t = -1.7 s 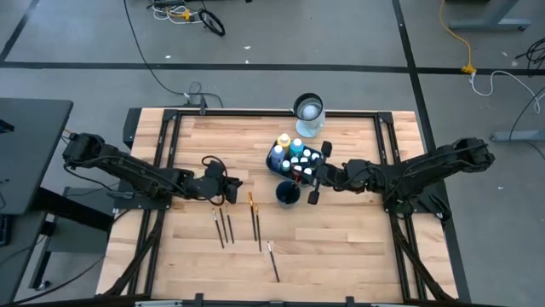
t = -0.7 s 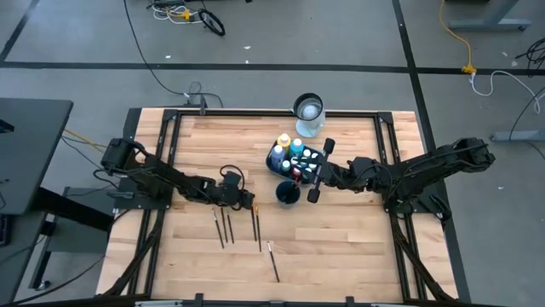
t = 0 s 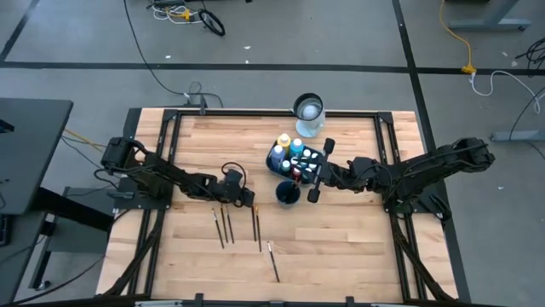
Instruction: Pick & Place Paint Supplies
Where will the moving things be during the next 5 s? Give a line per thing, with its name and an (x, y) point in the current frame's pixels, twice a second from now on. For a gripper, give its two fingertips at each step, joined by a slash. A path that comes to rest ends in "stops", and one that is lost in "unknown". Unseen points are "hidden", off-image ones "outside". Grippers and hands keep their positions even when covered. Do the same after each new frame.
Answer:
large gold-ferrule paintbrush: (253, 217) (253, 217) (253, 217) (253, 217) (253, 217) (252, 217) (255, 216) (260, 203) (278, 181) (289, 181) (293, 184)
robot's left gripper: (248, 192)/(253, 194) (250, 188)/(250, 188) (251, 189)/(253, 191) (249, 191)/(254, 193) (249, 193)/(252, 194) (249, 193)/(251, 194) (258, 193)/(258, 193) (262, 184)/(262, 184) (280, 172)/(280, 172) (295, 169)/(295, 169) (290, 177)/(290, 178)
robot's right gripper: (292, 164)/(293, 159) (292, 164)/(293, 159) (292, 164)/(293, 159) (292, 164)/(293, 159) (292, 164)/(293, 159) (292, 164)/(293, 159) (291, 164)/(293, 160) (291, 165)/(293, 161) (291, 165)/(293, 161) (297, 155)/(299, 151) (311, 191)/(311, 187)

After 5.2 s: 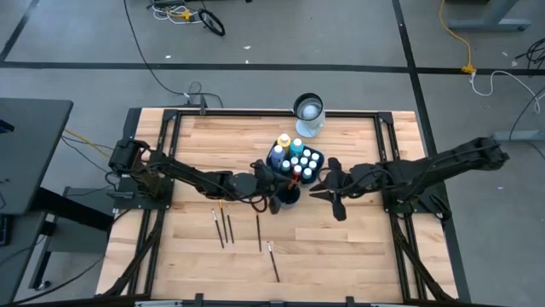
medium gold-ferrule paintbrush: (223, 221) (223, 221) (223, 221) (223, 221) (225, 217) (230, 208) (239, 193) (271, 185) (294, 183) (295, 188) (295, 190)
silver-ferrule paintbrush: (218, 228) (218, 228) (218, 228) (218, 228) (213, 225) (201, 220) (192, 215) stops
robot's left gripper: (290, 181)/(290, 181) (280, 181)/(282, 186) (225, 186)/(231, 188) (219, 198)/(225, 199) (217, 198)/(222, 199) (223, 194)/(223, 194) (250, 171)/(250, 171) (287, 169)/(287, 169) (298, 181)/(298, 182) (293, 177)/(295, 181) (253, 170)/(257, 175)

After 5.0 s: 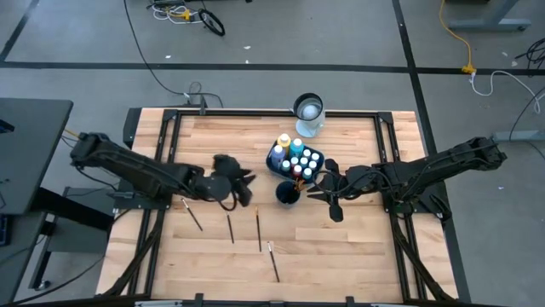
silver-ferrule paintbrush: (192, 215) (192, 215) (192, 215) (187, 217) (176, 220) (173, 220) (173, 220) (173, 220) (173, 220) (173, 220) (188, 217)
robot's left gripper: (253, 170)/(257, 175) (196, 194)/(201, 195) (192, 209)/(197, 210) (185, 212)/(190, 212) (197, 204)/(201, 204) (180, 216)/(185, 216) (170, 212)/(175, 212) (174, 216)/(179, 216) (170, 211)/(175, 211) (172, 212)/(176, 212) (177, 208)/(180, 208)

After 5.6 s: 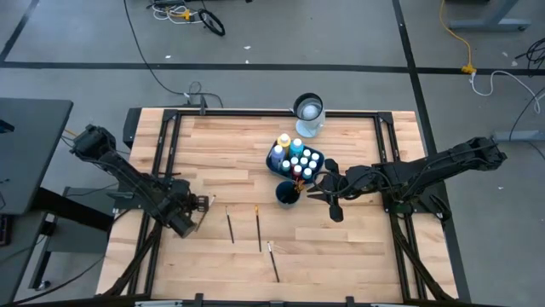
silver-ferrule paintbrush: (205, 213) (215, 218) (216, 219) (216, 219) (217, 220) (222, 222) (228, 225) stops
small thin paintbrush: (229, 224) (230, 224) (230, 224) (230, 224) (234, 221) (252, 203) (271, 185) (283, 184) (293, 186) (292, 190) (291, 192)
robot's left gripper: (197, 197)/(197, 197) (227, 194)/(230, 196) (225, 201)/(229, 205) (226, 202)/(230, 207) (226, 203)/(226, 204) (248, 188)/(248, 188) (280, 176)/(280, 176) (300, 174)/(300, 174) (295, 177)/(295, 177) (293, 178)/(295, 182) (282, 182)/(284, 188)

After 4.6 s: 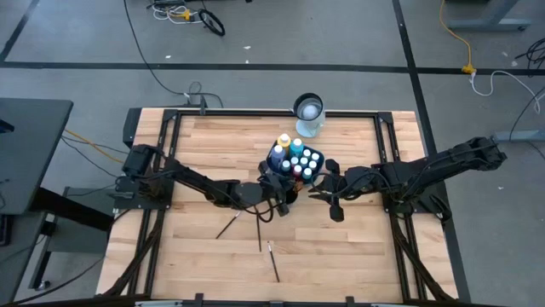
silver-ferrule paintbrush: (229, 225) (229, 225) (229, 225) (229, 225) (229, 225) (229, 224) (228, 224) (246, 208) (269, 194) (288, 185) (293, 186)
robot's left gripper: (294, 178)/(296, 183) (276, 186)/(279, 192) (249, 200)/(252, 204) (242, 208)/(245, 212) (240, 206)/(242, 210) (240, 209)/(241, 211) (236, 211)/(237, 214) (252, 205)/(253, 205) (280, 187)/(280, 187) (296, 182)/(296, 182) (293, 183)/(294, 183)

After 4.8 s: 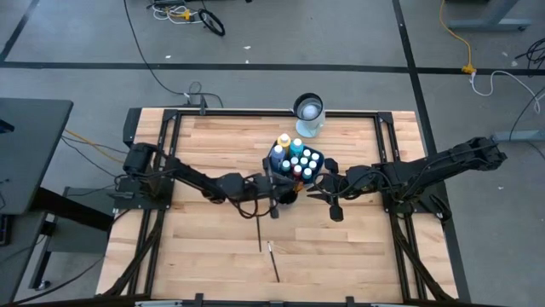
long yellow-tipped paintbrush: (258, 229) (258, 229) (258, 229) (258, 229) (258, 229) (257, 230) (255, 230) (245, 229) stops
robot's left gripper: (298, 183)/(298, 183) (290, 184)/(290, 185) (286, 176)/(288, 180) (270, 174)/(274, 180) (252, 198)/(256, 203) (253, 202)/(258, 205) (254, 208)/(256, 209) (255, 208)/(256, 208) (256, 200)/(257, 201) (254, 202)/(258, 207) (253, 204)/(256, 208)

